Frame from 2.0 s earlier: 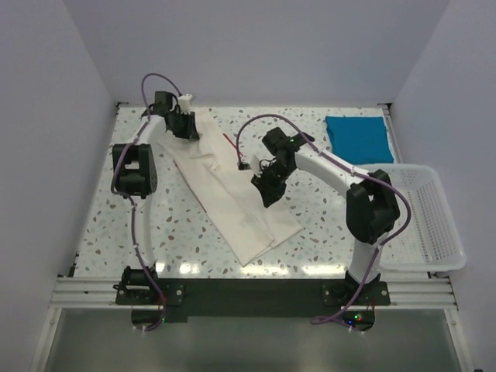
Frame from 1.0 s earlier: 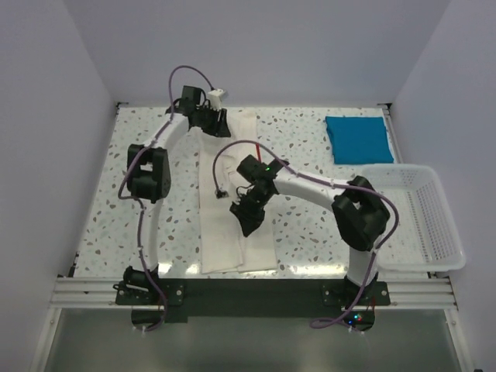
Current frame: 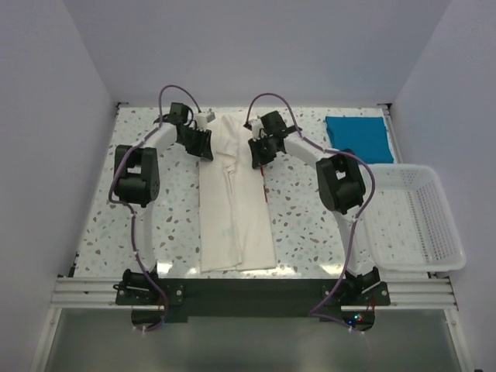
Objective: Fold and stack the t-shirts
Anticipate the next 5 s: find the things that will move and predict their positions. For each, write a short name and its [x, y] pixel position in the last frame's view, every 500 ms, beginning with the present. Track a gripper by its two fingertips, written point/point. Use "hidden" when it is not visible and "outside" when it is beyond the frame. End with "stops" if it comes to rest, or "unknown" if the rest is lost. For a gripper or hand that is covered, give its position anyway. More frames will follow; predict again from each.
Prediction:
white t-shirt with red Coca-Cola print: [236, 194] [236, 181] [235, 181] [235, 181] [235, 181] [235, 181] [235, 181] [235, 183] [235, 179] [234, 172] [234, 165]
robot's left gripper: [208, 157]/[213, 158] [212, 142]/[217, 144] [208, 143]/[217, 147] [176, 104]/[196, 129] [211, 229]/[207, 253] [213, 247]/[209, 261] [213, 251]/[212, 253] [216, 248]/[216, 248] [213, 224]/[213, 224] [207, 191]/[207, 191] [208, 160]/[208, 160]
robot's right gripper: [254, 166]/[254, 166] [263, 150]/[264, 150] [259, 148]/[260, 148] [264, 123]/[277, 96] [280, 253]/[270, 231] [271, 260]/[265, 247] [268, 249]/[267, 248] [267, 247]/[267, 247] [267, 233]/[267, 233] [262, 198]/[262, 198] [257, 170]/[257, 170]

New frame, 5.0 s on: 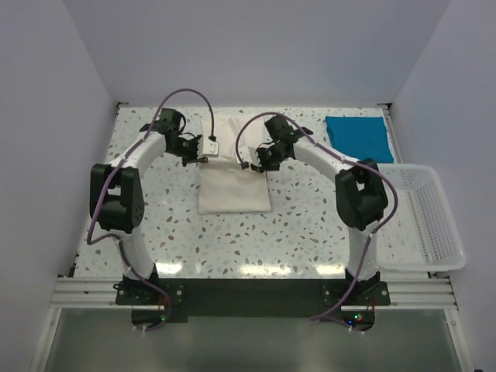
white t-shirt with red Coca-Cola print: [234, 165] [234, 163] [234, 163] [234, 163] [234, 163] [233, 155] [235, 158] [240, 198] [245, 202] [245, 197] [244, 206]
robot's left gripper: [208, 161]/[208, 161] [209, 154]/[209, 161] [201, 164]/[202, 178] [208, 205]/[207, 220] [207, 209]/[207, 211] [207, 175]/[207, 175] [208, 186]/[208, 186] [205, 206]/[205, 206] [218, 178]/[218, 178] [223, 171]/[223, 171] [213, 204]/[213, 204]
robot's right gripper: [257, 171]/[257, 171] [259, 173]/[256, 162] [263, 185]/[260, 175] [261, 212]/[258, 204] [258, 208]/[257, 207] [259, 177]/[259, 177] [265, 189]/[265, 189] [271, 211]/[271, 211] [278, 193]/[278, 193] [274, 183]/[274, 183] [267, 206]/[267, 206]

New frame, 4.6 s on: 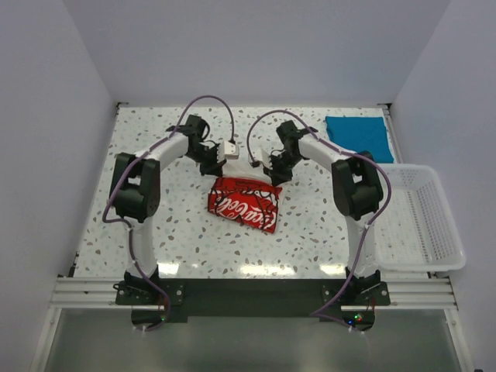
white t-shirt with red Coca-Cola print: [245, 196] [244, 209] [243, 221] [242, 232] [242, 232] [242, 228] stops
robot's left gripper: [222, 175]/[222, 175] [213, 204]/[213, 204] [228, 194]/[227, 203] [235, 204]/[234, 209] [237, 207]/[237, 207] [238, 200]/[238, 200] [242, 187]/[242, 187] [244, 183]/[242, 190] [233, 168]/[232, 178] [216, 172]/[217, 181] [218, 183]/[219, 190]
robot's right gripper: [273, 185]/[273, 185] [268, 211]/[268, 209] [258, 185]/[258, 184] [251, 189]/[251, 189] [243, 192]/[243, 192] [242, 205]/[242, 205] [242, 208]/[242, 208] [244, 201]/[245, 201] [256, 190]/[259, 187] [272, 198]/[277, 194] [275, 203]/[279, 199]

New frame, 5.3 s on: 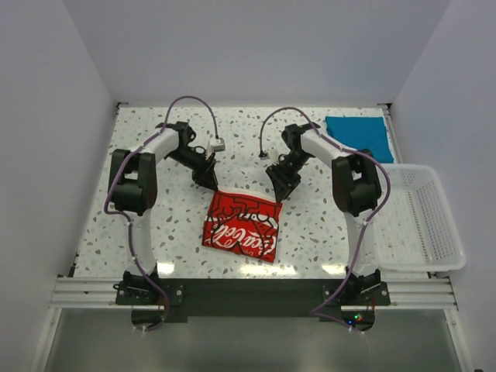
white t-shirt with red Coca-Cola print: [243, 225] [243, 225] [246, 216] [252, 201] [254, 195] stops
robot's left gripper: [218, 185]/[219, 189] [219, 187]/[219, 187] [221, 178]/[221, 178] [224, 174]/[224, 174] [217, 154]/[220, 158] [229, 201]/[232, 201] [224, 193]/[225, 194] [224, 220]/[226, 220] [233, 182]/[236, 193] [277, 211]/[275, 229] [283, 217]/[282, 221]
robot's right gripper: [278, 202]/[282, 199] [282, 200]/[282, 200] [289, 197]/[289, 197] [290, 180]/[290, 180] [279, 162]/[287, 156] [265, 212]/[270, 212] [264, 202]/[268, 202] [270, 223]/[273, 224] [288, 185]/[296, 184] [299, 186]/[316, 192] [297, 189]/[314, 197]

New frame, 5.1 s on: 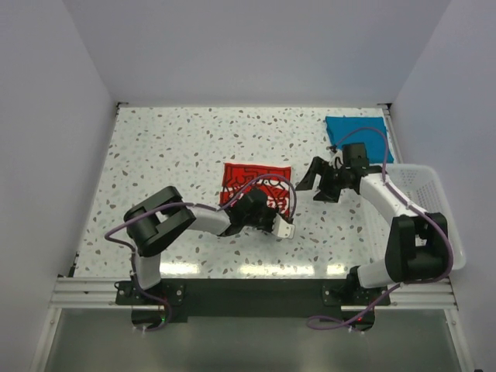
white t-shirt with red Coca-Cola print: [256, 191] [254, 187] [253, 187] [266, 175] [288, 160] [310, 143] [317, 130] [325, 120] [337, 124] [345, 129] [354, 135]
robot's left gripper: [282, 218]/[282, 218] [282, 200]/[282, 200] [283, 201]/[283, 201] [282, 190]/[283, 206] [266, 181]/[274, 204] [256, 187]/[265, 209] [251, 189]/[261, 211] [250, 190]/[259, 212] [248, 192]/[257, 214] [248, 193]/[256, 215] [246, 196]/[254, 217]
robot's right gripper: [296, 189]/[312, 198] [278, 190]/[292, 202] [268, 182]/[279, 193] [274, 174]/[275, 174] [296, 143]/[297, 143] [318, 124]/[318, 124] [323, 114]/[323, 113] [328, 105]/[329, 105] [344, 107]/[345, 107] [356, 112]/[356, 112] [365, 120]/[369, 119]

